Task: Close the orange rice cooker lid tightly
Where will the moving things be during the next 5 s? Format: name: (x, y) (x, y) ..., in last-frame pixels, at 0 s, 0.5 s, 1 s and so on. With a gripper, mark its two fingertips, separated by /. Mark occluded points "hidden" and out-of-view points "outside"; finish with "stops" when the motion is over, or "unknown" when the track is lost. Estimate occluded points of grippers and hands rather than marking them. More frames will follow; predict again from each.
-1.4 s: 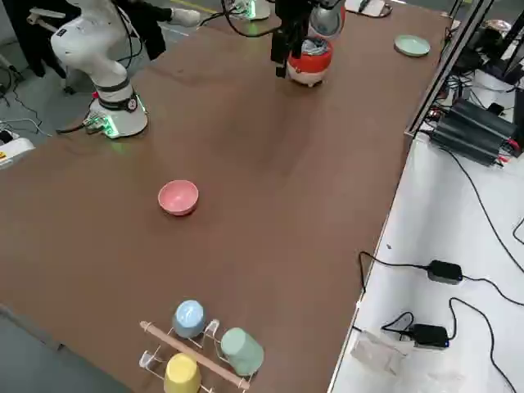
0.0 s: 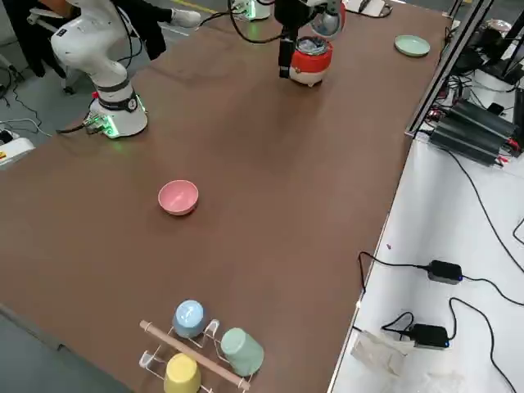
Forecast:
orange rice cooker lid: (327, 20) (323, 24) (318, 28) (315, 34) (312, 42) stops
robot's left gripper: outside (341, 3)/(341, 3) (328, 14)/(328, 14) (314, 35)/(314, 35) (313, 40)/(313, 40) (323, 28)/(324, 24) outside outside outside outside outside
robot's right gripper: (284, 76)/(289, 55) (302, 92)/(288, 68) (315, 100)/(295, 87) (312, 105)/(294, 97) (305, 94)/(289, 87) (306, 82)/(291, 75) (306, 82)/(292, 76) (304, 81)/(290, 74) (304, 76)/(290, 69) (304, 76)/(291, 68) (306, 73)/(293, 66)

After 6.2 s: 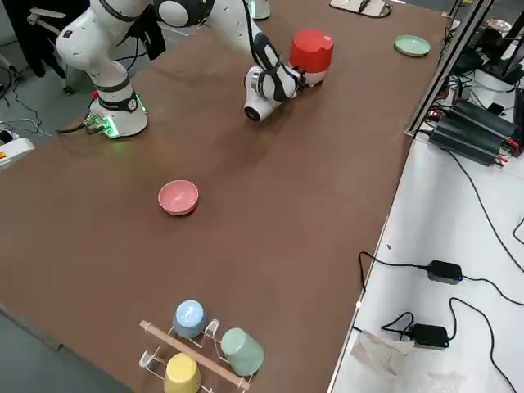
robot's right gripper: (305, 72)/(297, 68) (304, 72)/(298, 68) (304, 72)/(299, 69) (305, 73)/(298, 69) (316, 83)/(299, 72) (324, 85)/(304, 79) (324, 93)/(302, 88) (328, 102)/(307, 92) (332, 110)/(316, 92) (334, 117)/(327, 93) (329, 117)/(332, 93)

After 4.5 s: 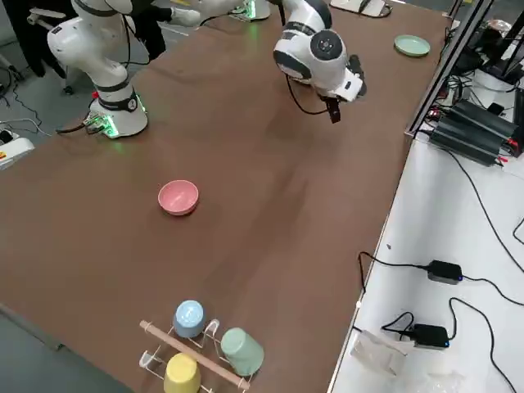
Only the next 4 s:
robot's right gripper: (334, 117)/(327, 93) (329, 117)/(332, 93) (316, 104)/(319, 79) (304, 105)/(306, 81) (292, 106)/(296, 83) (276, 71)/(281, 51) (264, 89)/(271, 70) (264, 86)/(271, 66) (273, 94)/(280, 74)

